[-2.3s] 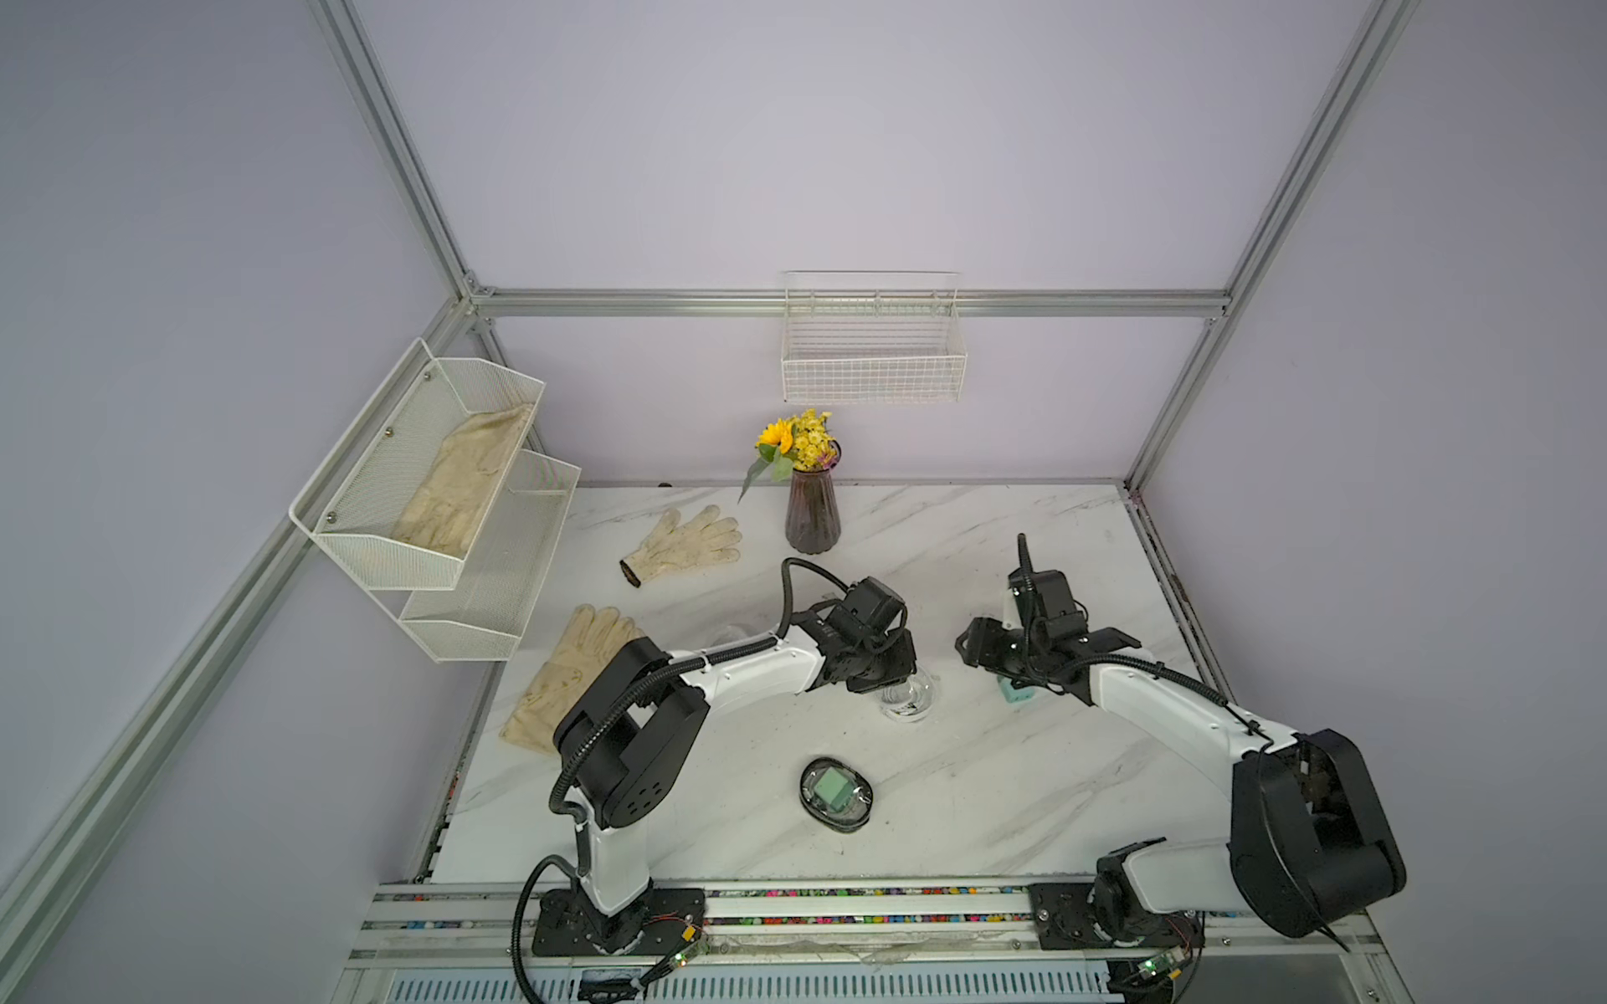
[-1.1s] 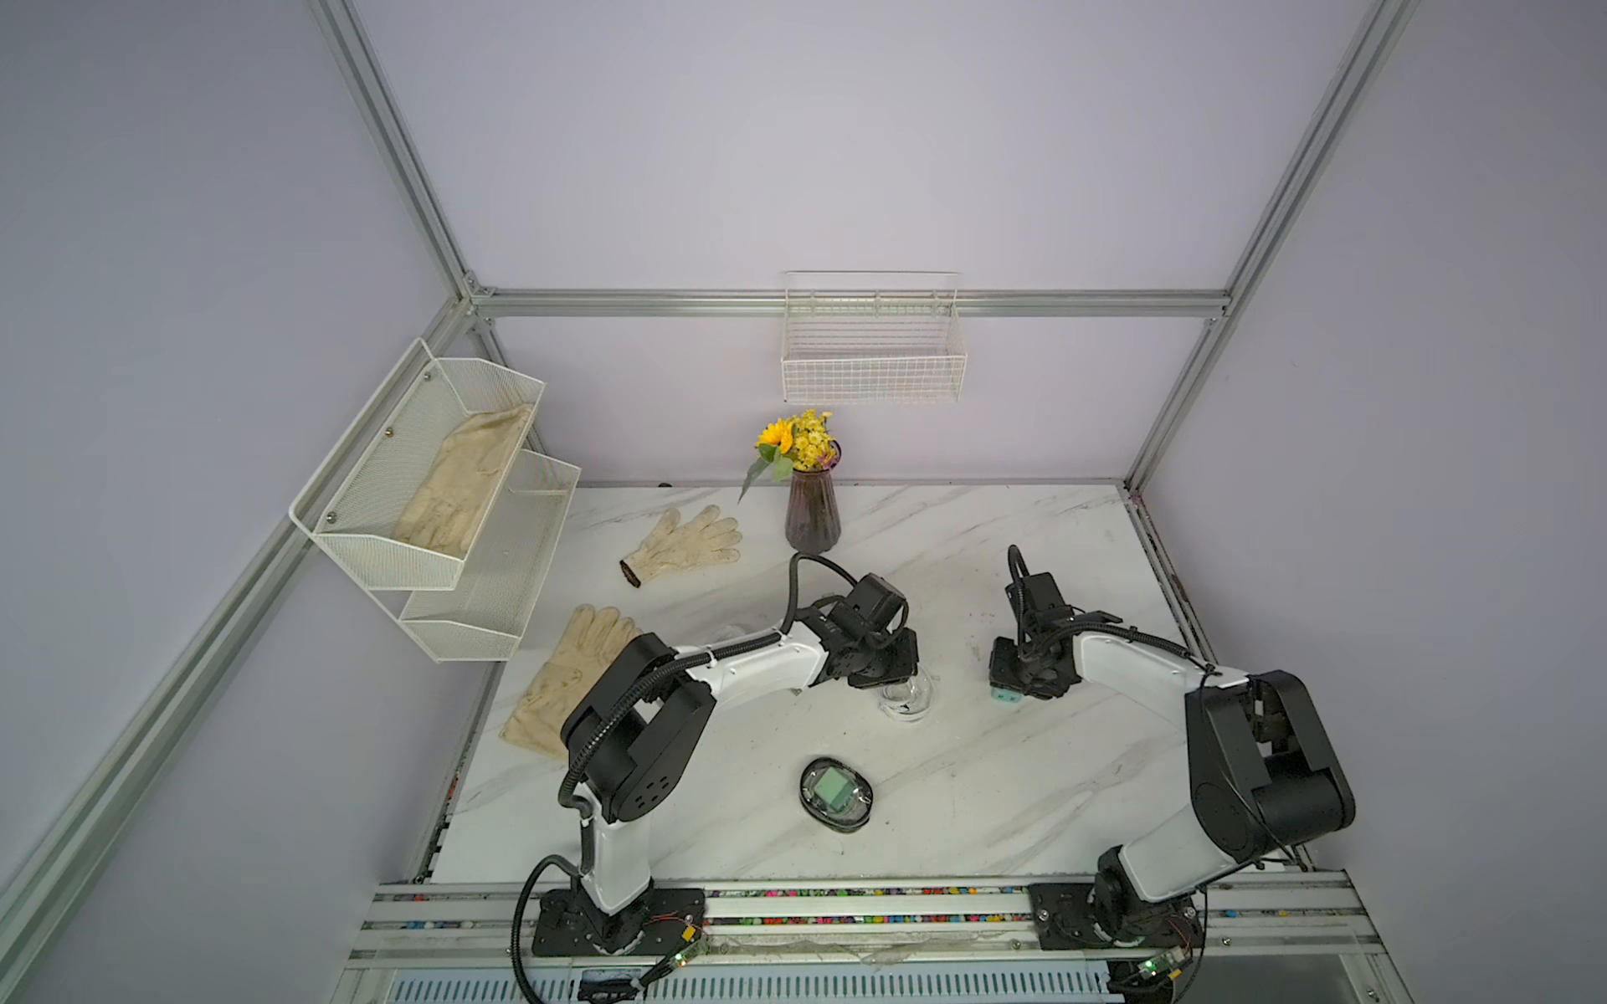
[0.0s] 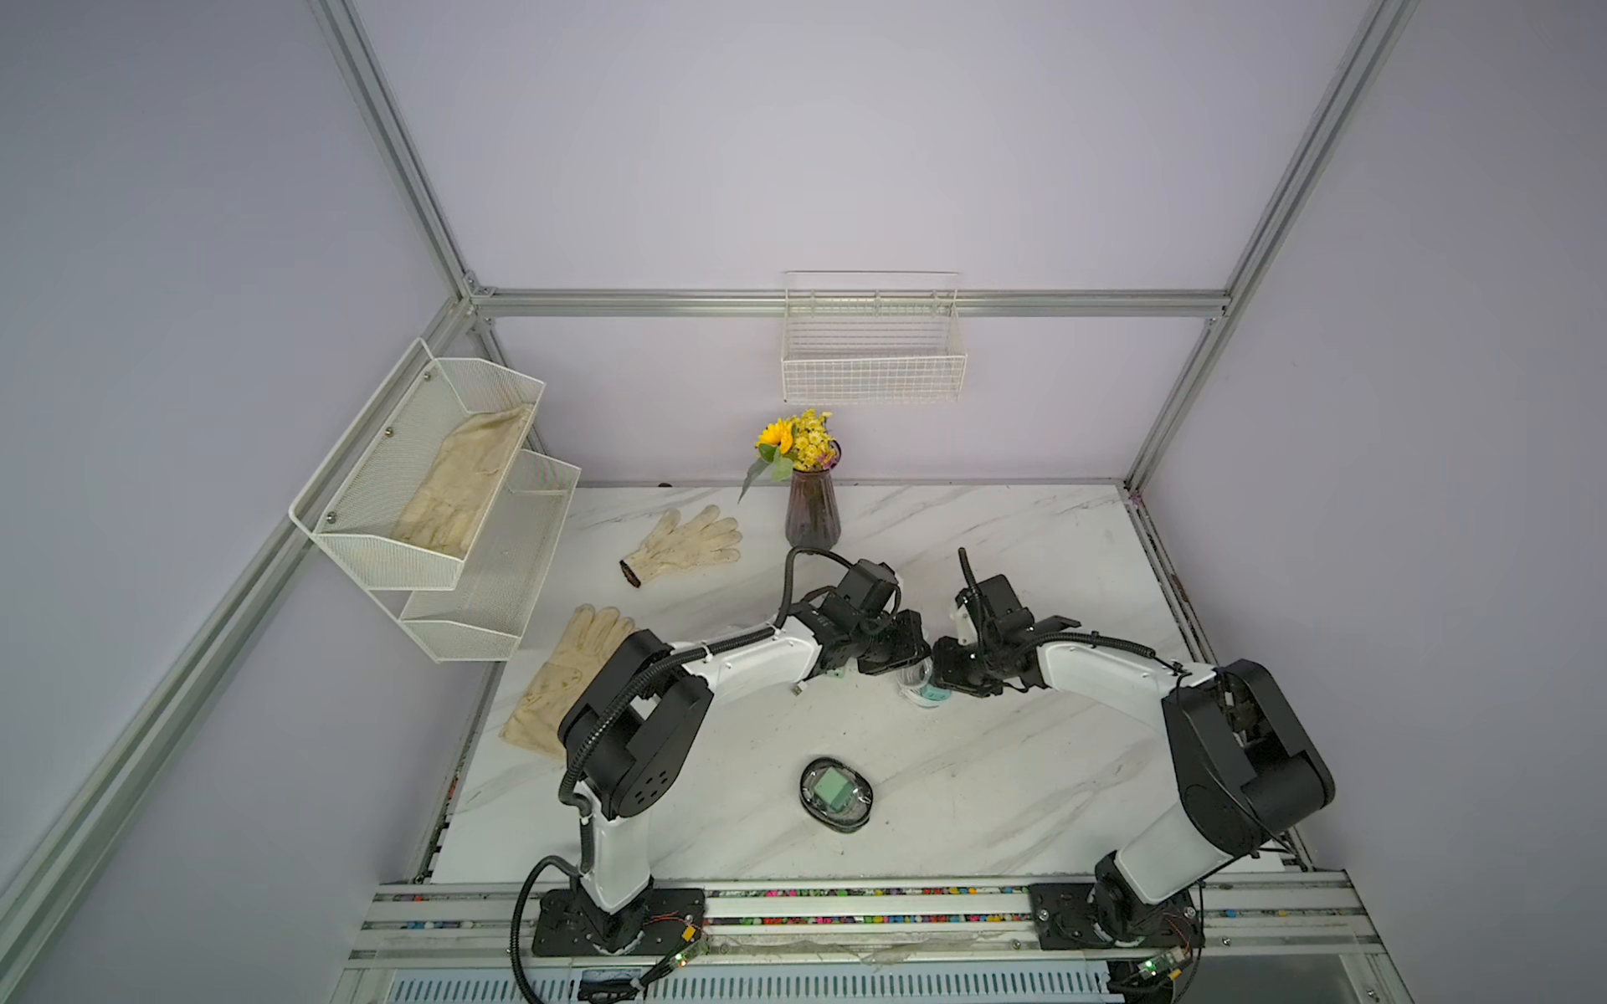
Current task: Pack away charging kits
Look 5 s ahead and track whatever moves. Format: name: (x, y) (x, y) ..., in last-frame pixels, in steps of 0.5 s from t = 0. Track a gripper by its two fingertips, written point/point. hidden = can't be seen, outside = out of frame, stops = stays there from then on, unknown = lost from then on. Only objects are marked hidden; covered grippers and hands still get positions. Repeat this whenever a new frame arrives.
robot's left gripper: (928, 651)/(930, 650) (922, 659)/(924, 658) (914, 656)/(916, 655) (917, 669)/(924, 666) (903, 663)/(933, 652) (893, 644)/(923, 635) (886, 654)/(916, 643) (876, 677)/(909, 666) (885, 684)/(918, 673) (908, 677)/(940, 666) (918, 674)/(943, 664)
robot's right gripper: (922, 675)/(944, 680) (914, 667)/(935, 673) (905, 659)/(936, 669) (926, 627)/(955, 637) (928, 641)/(954, 648) (928, 662)/(945, 667) (930, 670)/(932, 671) stops

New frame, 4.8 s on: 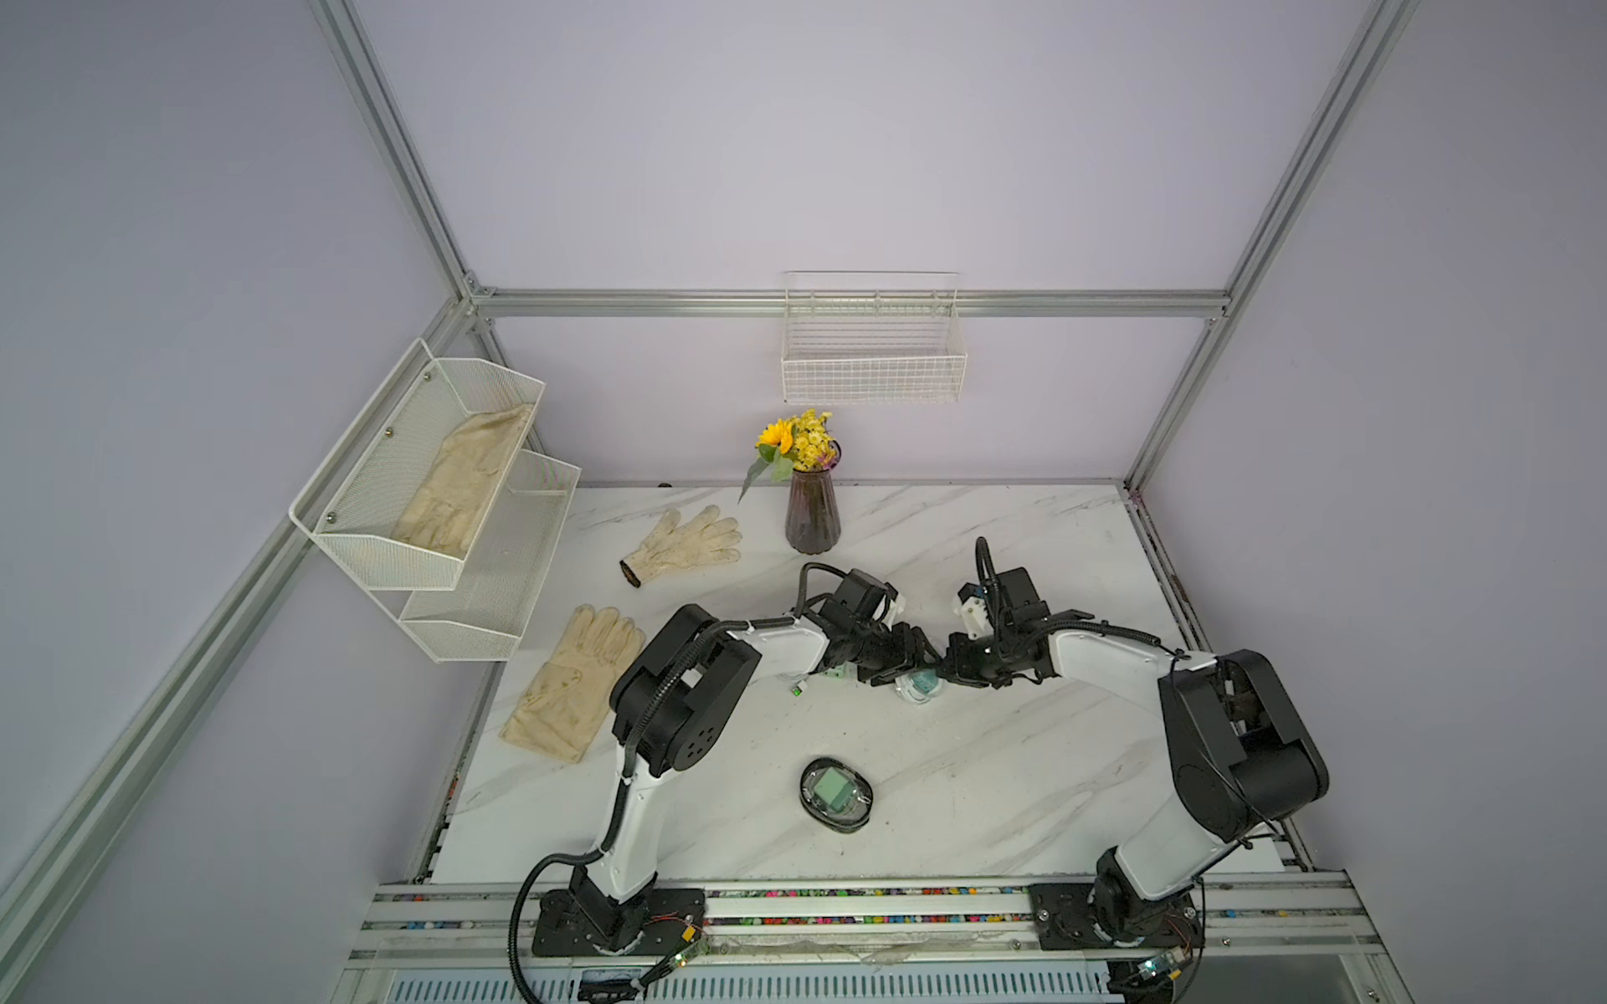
clear pouch with white cable: (919, 675) (922, 672) (924, 665) (904, 605) (914, 610) (921, 606) (921, 602) (921, 600) (923, 596) stops
teal charger block: (924, 680) (927, 680) (929, 675) (914, 615) (924, 615) (928, 611) (928, 606) (927, 602) stops
robot's left gripper: (915, 675)/(943, 664) (920, 674)/(937, 667) (921, 669)/(933, 662) (902, 611)/(913, 601) (911, 615)/(923, 604) (916, 611)/(928, 599) (920, 606)/(933, 594) (918, 604)/(931, 592) (916, 601)/(928, 589) stops
robot's right gripper: (937, 672)/(939, 672) (939, 671)/(941, 671) (940, 657)/(956, 658) (936, 647)/(951, 645) (923, 638)/(936, 636) (917, 641)/(929, 640) (918, 635)/(929, 635) (916, 624)/(928, 624) (921, 623)/(923, 623) stops

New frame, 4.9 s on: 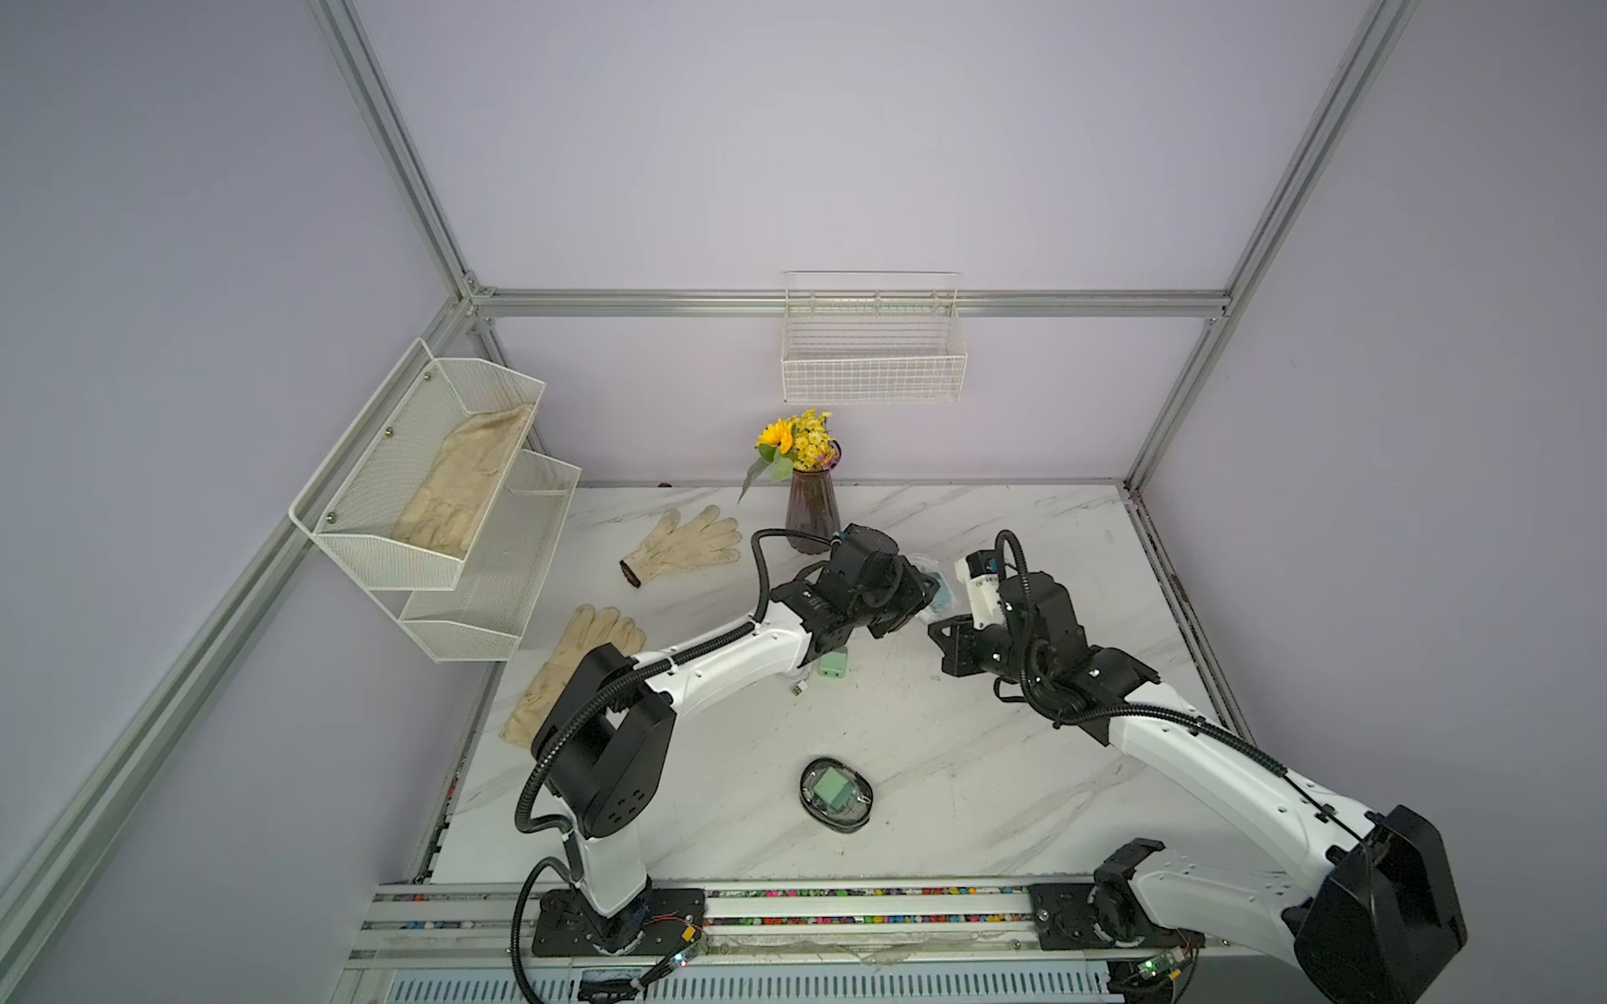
clear pouch with white cable: (927, 585) (921, 585) (909, 582) (891, 577) (888, 590) (885, 602) (886, 623) (896, 658) (904, 670) (906, 667) (903, 650)
teal charger block: (932, 592) (928, 592) (917, 588) (901, 580) (896, 592) (892, 605) (893, 625) (904, 661) (914, 675) (914, 674) (907, 659)
robot's left gripper: (923, 593)/(935, 582) (914, 592)/(925, 582) (906, 584)/(915, 575) (888, 584)/(896, 577) (881, 598)/(889, 594) (881, 613)/(887, 611) (883, 637)/(888, 637) (894, 658)/(898, 659) (907, 676)/(910, 678) (905, 682)/(909, 684) (912, 631)/(920, 635)
robot's right gripper: (929, 631)/(931, 631) (929, 633)/(930, 632) (933, 624)/(935, 623) (925, 613)/(927, 613) (918, 619)/(919, 618) (920, 612)/(922, 611) (910, 574)/(912, 573) (908, 569)/(945, 552) (902, 639)/(922, 629) (909, 642)/(910, 641) (912, 607)/(913, 606)

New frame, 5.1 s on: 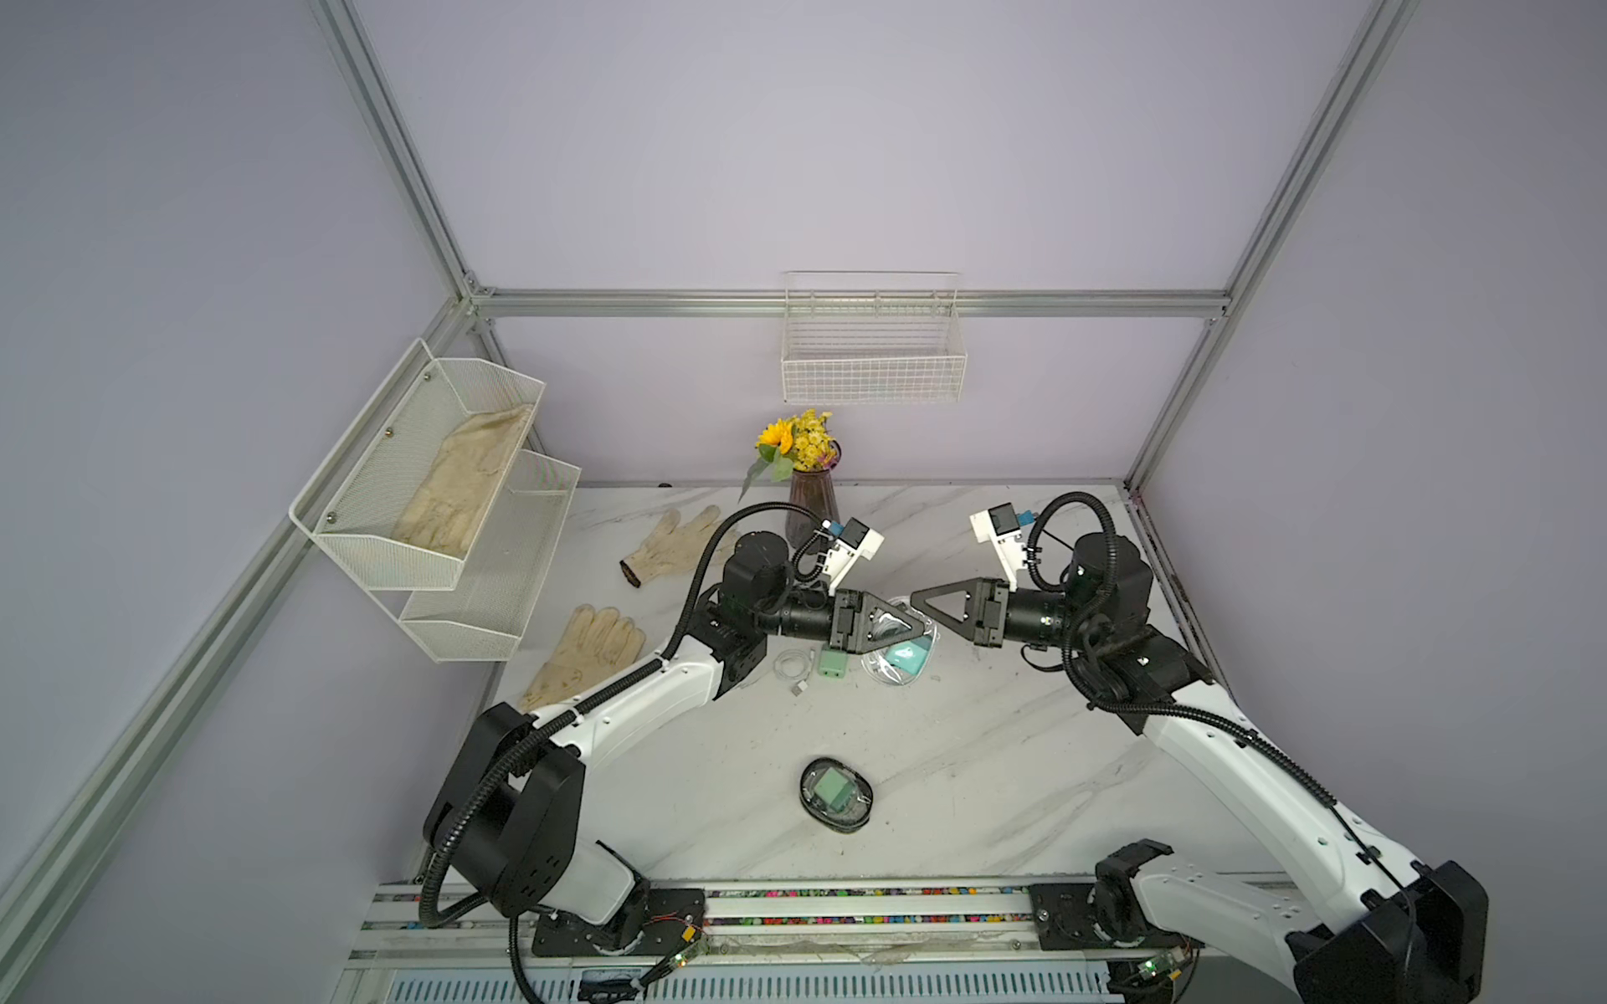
clear pouch with white cable: (901, 643) (901, 617) (907, 595) (919, 612) (929, 620) (939, 617) (939, 614) (927, 602) (886, 582) stops
teal charger block: (904, 653) (901, 627) (904, 610) (914, 630) (927, 630) (937, 627) (938, 626) (926, 613) (879, 592) stops
robot's left gripper: (910, 625)/(921, 628) (893, 601)/(906, 603) (915, 608)/(922, 606) (935, 632)/(943, 625) (935, 611)/(938, 604) (947, 606)/(948, 599) (964, 618)/(963, 608) (962, 618)/(962, 612) (903, 589)/(903, 579) stops
robot's right gripper: (912, 601)/(913, 601) (919, 579)/(919, 579) (935, 563)/(935, 564) (953, 585)/(952, 586) (960, 595)/(959, 596) (968, 595)/(968, 596) (969, 589)/(969, 590) (969, 590)/(970, 598) (939, 582)/(958, 582) (908, 620)/(926, 611) (898, 625)/(913, 618)

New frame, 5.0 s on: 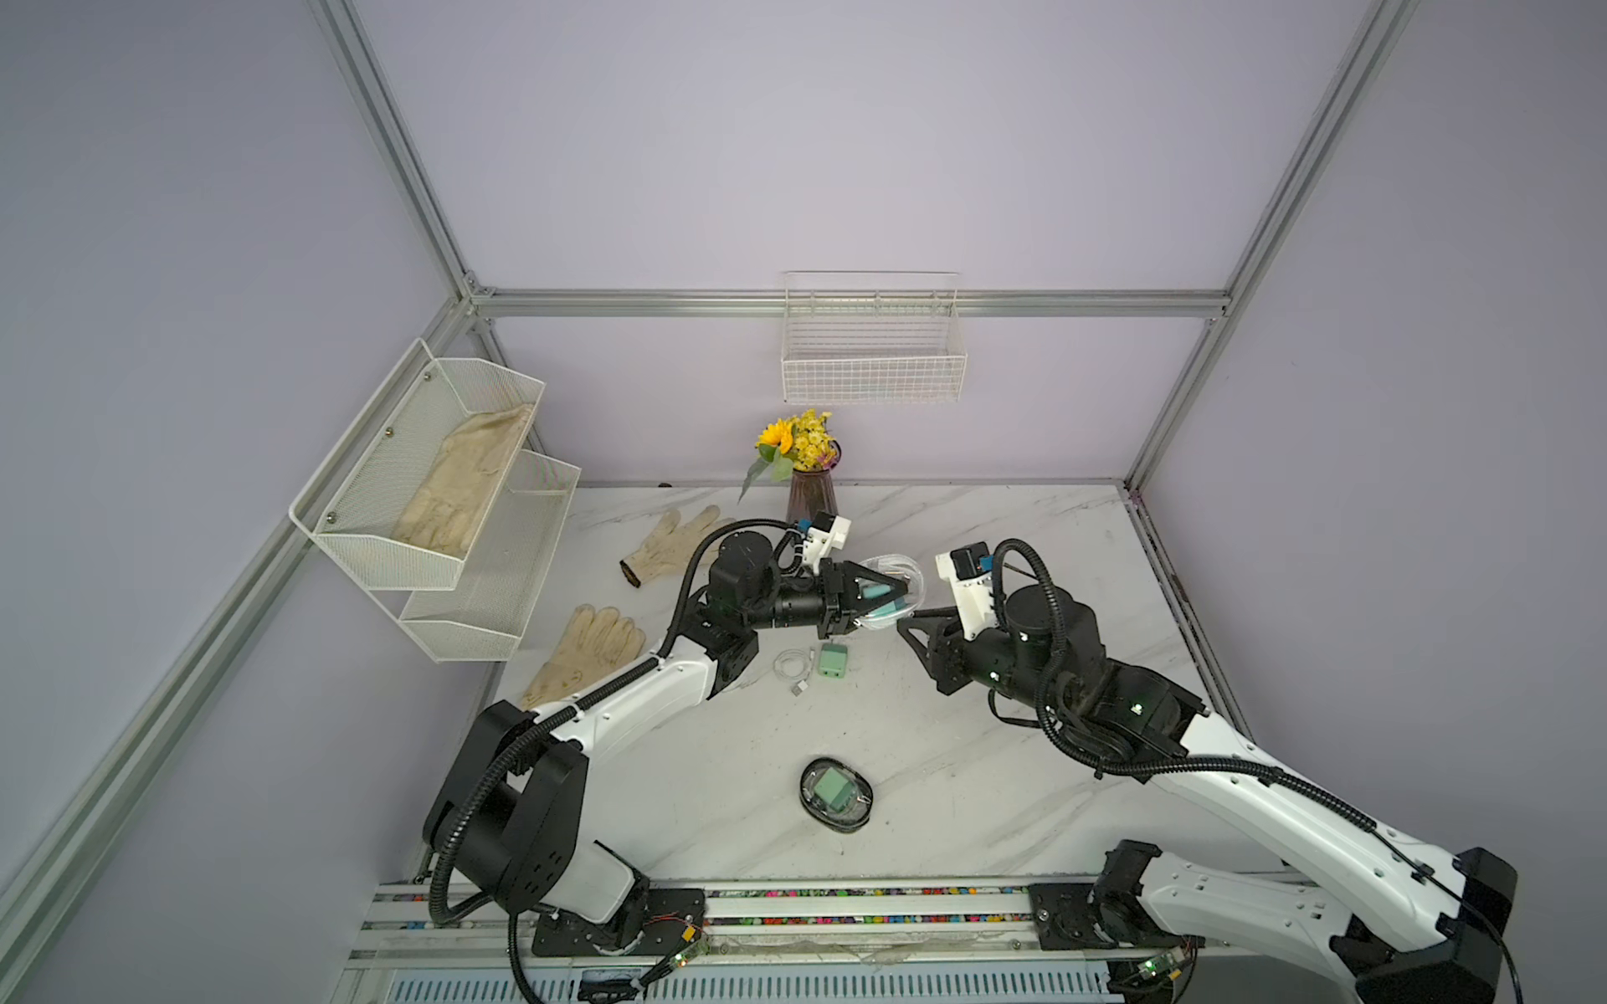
clear pouch with white cable: (884, 592) (884, 590) (881, 585) (879, 577) (876, 580) (874, 580) (866, 580) (863, 573) (858, 575) (849, 591) (839, 611)
teal charger block: (876, 602) (876, 597) (876, 592) (874, 585) (871, 587) (866, 587) (859, 585) (855, 578) (852, 582) (843, 600) (830, 621)
robot's left gripper: (899, 599)/(904, 588) (899, 597)/(904, 587) (898, 591)/(902, 581) (895, 587)/(900, 576) (891, 587)/(895, 577) (887, 589)/(891, 578) (883, 588)/(888, 576) (876, 578)/(881, 566) (873, 583)/(878, 572) (859, 604)/(865, 598) (851, 622)/(856, 622)
robot's right gripper: (898, 625)/(913, 618) (899, 620)/(913, 614) (900, 619)/(912, 613) (904, 609)/(907, 607) (915, 603)/(917, 603) (893, 616)/(912, 605) (881, 610)/(898, 599) (884, 597)/(886, 596) (898, 588)/(900, 586) (892, 597)/(893, 596) (882, 602)/(883, 600)

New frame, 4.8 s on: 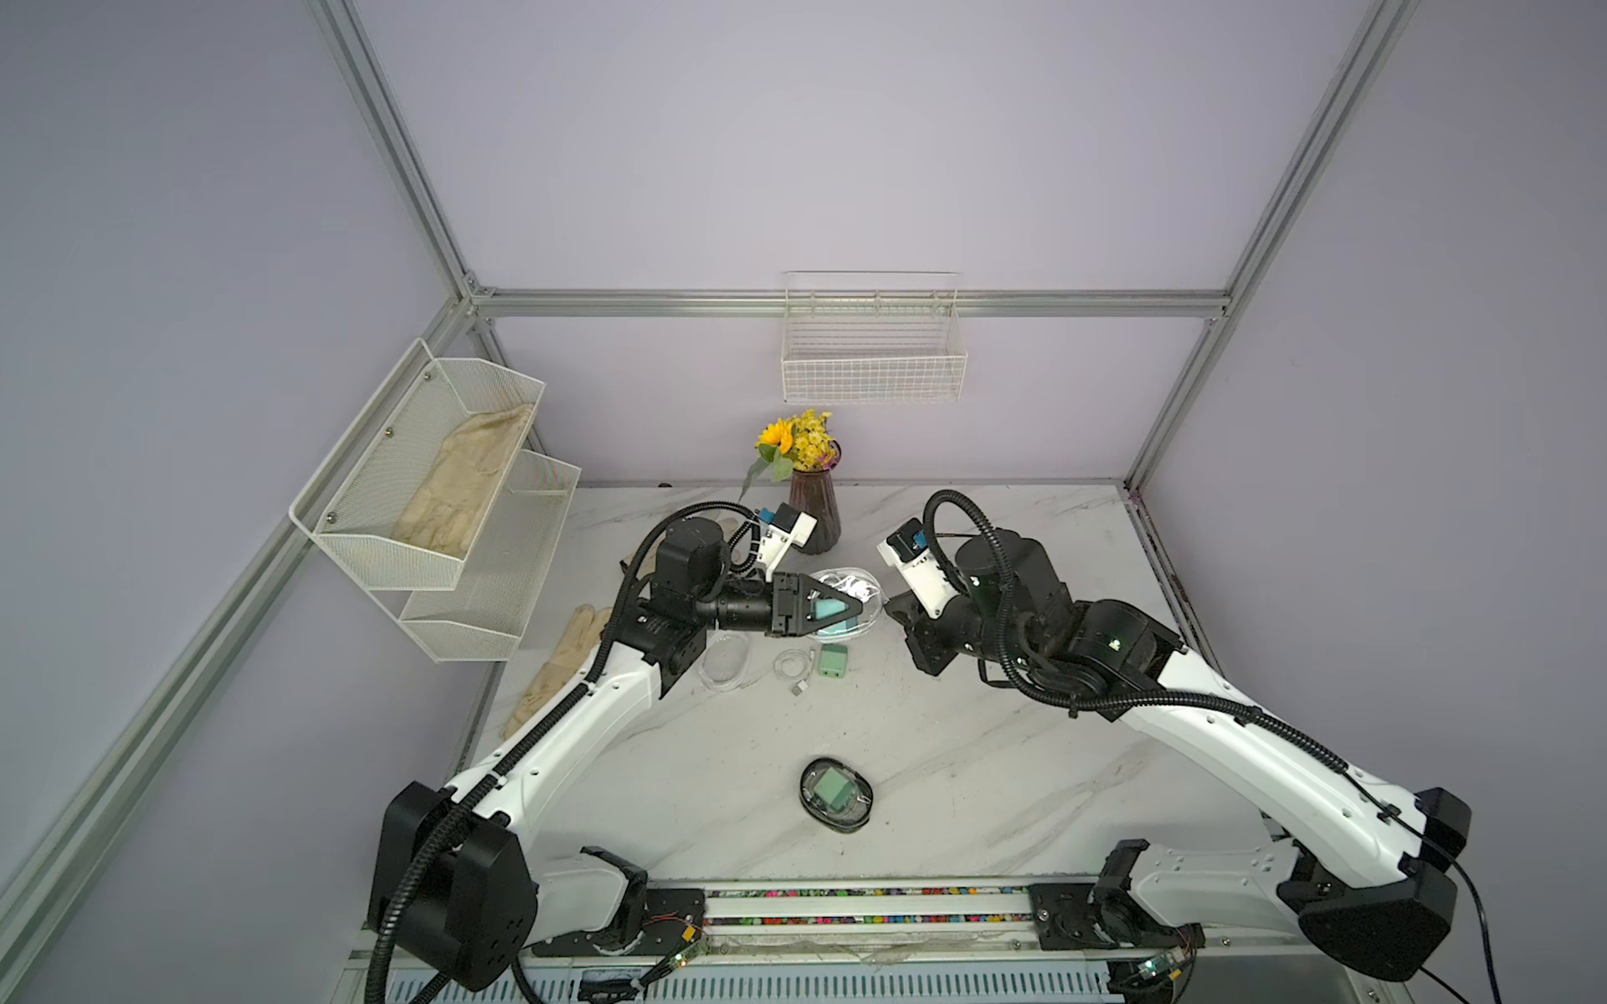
clear pouch with white cable: (844, 602) (845, 627) (859, 657) (872, 701) (881, 745) (874, 720) (874, 706) (874, 679) (874, 649) stops
teal charger block: (836, 612) (837, 637) (852, 669) (862, 712) (866, 753) (859, 728) (863, 715) (864, 688) (864, 656) (858, 649) (851, 648)
robot's left gripper: (853, 613)/(859, 611) (855, 641)/(860, 644) (872, 676)/(879, 683) (879, 707)/(885, 716) (886, 750)/(894, 758) (882, 725)/(890, 733) (886, 707)/(892, 716) (876, 687)/(889, 702) (885, 625)/(894, 628) (884, 608)/(887, 607) (872, 613)/(872, 608)
robot's right gripper: (889, 605)/(890, 603) (882, 609)/(884, 608) (892, 641)/(893, 640) (894, 672)/(896, 671) (848, 620)/(849, 618) (908, 658)/(923, 630) (893, 697)/(901, 680) (897, 680)/(898, 678) (901, 652)/(901, 652) (910, 625)/(915, 618) (917, 624)/(931, 607)

